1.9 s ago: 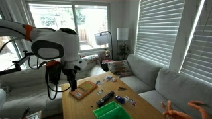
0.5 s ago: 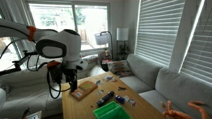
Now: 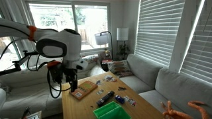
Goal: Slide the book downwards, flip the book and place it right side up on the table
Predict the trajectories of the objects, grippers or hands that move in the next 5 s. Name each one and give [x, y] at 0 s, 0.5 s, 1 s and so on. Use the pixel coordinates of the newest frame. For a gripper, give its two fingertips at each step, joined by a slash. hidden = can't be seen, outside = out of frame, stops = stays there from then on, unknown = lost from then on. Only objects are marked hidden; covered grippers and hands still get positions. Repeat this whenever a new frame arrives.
orange and yellow book: [83, 90] [83, 90] [83, 90] [83, 90] [83, 90] [83, 90] [83, 90] [83, 90] [83, 90] [79, 94] [74, 98]
gripper: [72, 92]/[68, 83] [75, 93]/[69, 86] [79, 95]/[71, 89] [81, 94]/[73, 90] [83, 93]/[74, 89] [82, 92]/[76, 90] [81, 92]/[80, 91] [81, 93]/[81, 93] [81, 95]/[81, 94] [76, 99]/[76, 99] [70, 104]/[70, 104]

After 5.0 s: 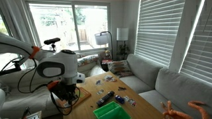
orange and yellow book: [74, 98] [70, 102] stops
gripper: [70, 104]/[70, 104] [65, 108]/[65, 108] [64, 110]/[63, 109] [67, 106]/[62, 102] [68, 106]/[61, 100] [66, 100]/[57, 96] [65, 101]/[56, 98] [66, 101]/[56, 100] [66, 101]/[56, 101] [66, 103]/[55, 103] [65, 104]/[55, 105]

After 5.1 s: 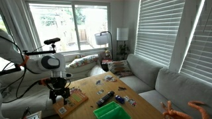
gripper: [65, 105]/[55, 106] [65, 106]/[55, 107] [65, 106]/[56, 107] [66, 106]/[55, 108] [65, 107]/[57, 109] [64, 108]/[59, 109] [65, 107]/[58, 109] [65, 107]/[56, 109] [68, 107]/[57, 110] [70, 104]/[59, 109] [69, 107]/[58, 112]

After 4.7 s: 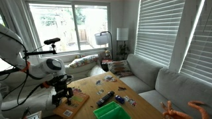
orange and yellow book: [72, 104] [72, 104] [73, 104] [73, 104] [73, 104] [74, 105] [71, 105] [71, 101] [72, 97] [74, 91] [76, 86]
gripper: [69, 105]/[59, 110] [69, 107]/[59, 113] [70, 109]/[60, 115] [70, 109]/[60, 116] [69, 109]/[62, 114] [69, 110]/[63, 114] [67, 110]/[63, 113] [65, 109]/[64, 110] [66, 104]/[65, 104] [68, 96]/[67, 96] [70, 94]/[69, 94]

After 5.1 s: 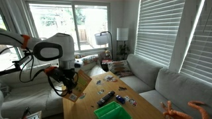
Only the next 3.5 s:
orange and yellow book: [77, 86] [78, 84] [79, 83] [79, 89] [79, 97] stops
gripper: [70, 94]/[70, 93] [70, 91]/[70, 90] [70, 90]/[70, 89] [71, 100]/[69, 96] [73, 106]/[69, 96] [73, 104]/[68, 94] [73, 98]/[68, 90] [71, 85]/[68, 80]

